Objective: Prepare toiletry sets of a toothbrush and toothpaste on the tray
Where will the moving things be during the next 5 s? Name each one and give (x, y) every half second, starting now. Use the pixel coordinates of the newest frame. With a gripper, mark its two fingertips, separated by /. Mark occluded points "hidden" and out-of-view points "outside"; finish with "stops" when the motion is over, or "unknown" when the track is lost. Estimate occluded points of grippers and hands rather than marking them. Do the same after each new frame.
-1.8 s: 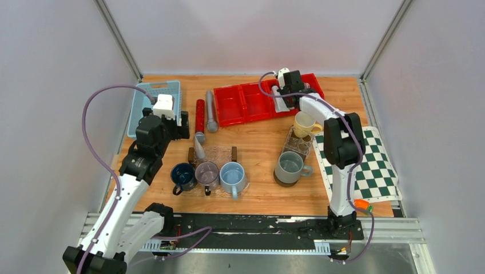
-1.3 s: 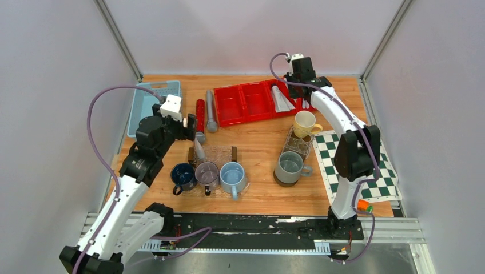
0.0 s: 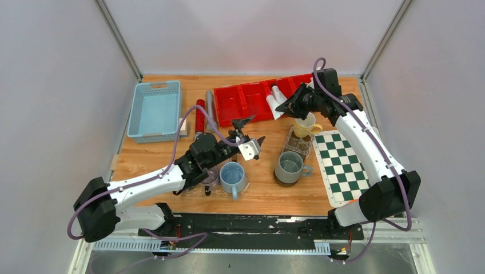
white toothpaste tube: (274, 106) (269, 112) (266, 116) (262, 119) (256, 121) (238, 121) (219, 130) (212, 140) (211, 143) (211, 146) (211, 148)
robot's left gripper: (256, 117)/(265, 137) (269, 121)/(274, 134) (268, 117)/(271, 123) (267, 120)/(269, 122) (259, 121)/(259, 122) (237, 118)/(237, 118) (218, 127)/(218, 127) (212, 138)/(212, 138) (211, 138)/(211, 138) (211, 141)/(211, 141) (210, 145)/(210, 145)
robot's right gripper: (277, 110)/(278, 110) (273, 116)/(273, 116) (269, 117)/(269, 118) (268, 118)/(269, 118) (264, 109)/(272, 120) (267, 100)/(279, 113) stops

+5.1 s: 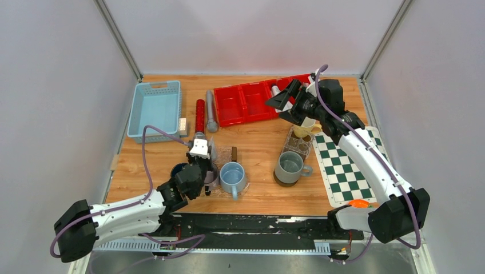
white toothpaste tube: (281, 100) (281, 100) (281, 100) (281, 100) hidden hidden hidden hidden (275, 92) (272, 93) (265, 106)
robot's left gripper: (209, 145)/(210, 146) (200, 144)/(213, 146) (191, 127)/(215, 132) (177, 109)/(202, 115) (171, 117)/(194, 123) (170, 115)/(194, 120) (171, 115)/(194, 121) (173, 115)/(196, 122) (182, 113)/(203, 123) (199, 116)/(217, 130) (223, 114)/(237, 133)
robot's right gripper: (266, 102)/(279, 114) (268, 102)/(280, 113) (276, 97)/(291, 105) (278, 99)/(294, 98) (279, 112)/(291, 104) (283, 111)/(288, 106) (285, 106)/(285, 106) (285, 109)/(285, 109) (282, 101)/(283, 101) (276, 102)/(277, 103) (269, 113)/(270, 113)

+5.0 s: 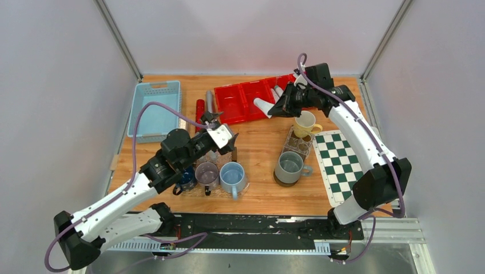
white toothpaste tube: (264, 107) (263, 113) (262, 115) (261, 117) (259, 122) (248, 123) (233, 131) (226, 138) (223, 142) stops
robot's left gripper: (225, 114)/(238, 133) (251, 117)/(260, 135) (263, 118)/(269, 130) (266, 120)/(269, 126) (266, 124)/(266, 124) (250, 122)/(250, 122) (234, 131)/(234, 131) (223, 139)/(223, 139) stops
robot's right gripper: (269, 113)/(269, 113) (269, 119)/(269, 119) (268, 123)/(268, 123) (267, 124)/(267, 124) (264, 122)/(266, 124) (264, 105)/(274, 115) (274, 101)/(288, 111) (283, 101)/(297, 112) stops

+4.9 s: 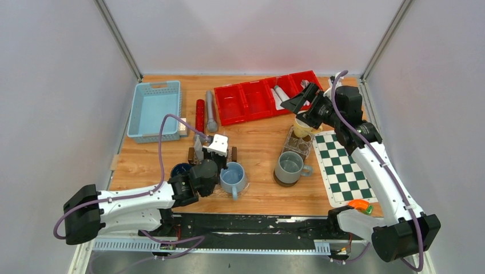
robot's left gripper: (224, 143)/(224, 143) (224, 147)/(224, 147) (213, 144)/(228, 148) (198, 120)/(223, 124) (172, 103)/(197, 106) (167, 113)/(191, 116) (166, 111)/(190, 113) stops
robot's right gripper: (282, 104)/(296, 114) (282, 105)/(296, 116) (284, 105)/(297, 116) (290, 104)/(305, 114) (287, 94)/(303, 97) (282, 106)/(296, 98) (279, 112)/(286, 101) (279, 106)/(280, 104) (280, 101)/(280, 101) stops

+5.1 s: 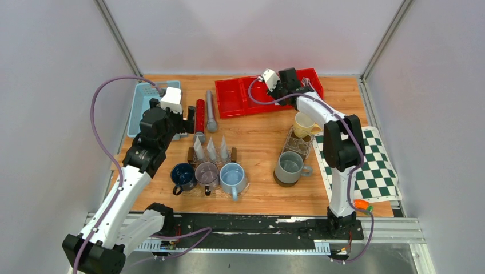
white toothpaste tube with teal cap: hidden hidden (281, 93) (281, 93) (283, 93) (278, 89) (271, 82) (252, 103) (242, 117) (242, 124) (244, 126)
robot's left gripper: (170, 109)/(193, 114) (170, 109)/(194, 114) (171, 109)/(194, 114) (172, 109)/(195, 114) (172, 109)/(195, 115) (177, 108)/(199, 116) (189, 104)/(209, 118) (208, 99)/(220, 122) (228, 107)/(232, 132) (232, 114)/(234, 133) (234, 122)/(235, 130)
robot's right gripper: (279, 100)/(281, 97) (281, 102)/(287, 96) (283, 99)/(293, 92) (284, 97)/(292, 92) (289, 98)/(290, 98) (289, 93)/(289, 93) (276, 87)/(276, 86) (259, 107)/(259, 107) (251, 122)/(251, 121) (250, 128)/(250, 128) (249, 126)/(251, 121)

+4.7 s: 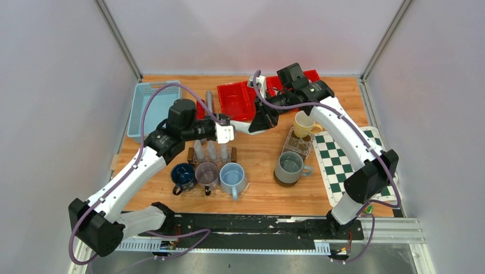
white toothpaste tube with teal cap: (242, 126) (245, 126) (247, 108) (254, 103) (258, 104) (258, 104) (258, 104) (258, 106) (260, 108) (274, 106) (295, 105)
robot's left gripper: (234, 120)/(234, 129) (234, 124)/(236, 132) (237, 113)/(242, 120) (247, 111)/(250, 117) (250, 112)/(253, 119) (250, 113)/(253, 119) (251, 114)/(254, 120) (252, 116)/(255, 122) (252, 115)/(255, 122) (233, 105)/(247, 121) (189, 97)/(212, 105)
robot's right gripper: (250, 129)/(250, 129) (261, 116)/(264, 107) (267, 112)/(275, 95) (258, 112)/(261, 93) (255, 104)/(255, 96) (255, 104)/(255, 94) (259, 95)/(260, 85) (261, 90)/(262, 87) (262, 88)/(262, 88) (279, 82)/(279, 81) (303, 86)/(304, 86)

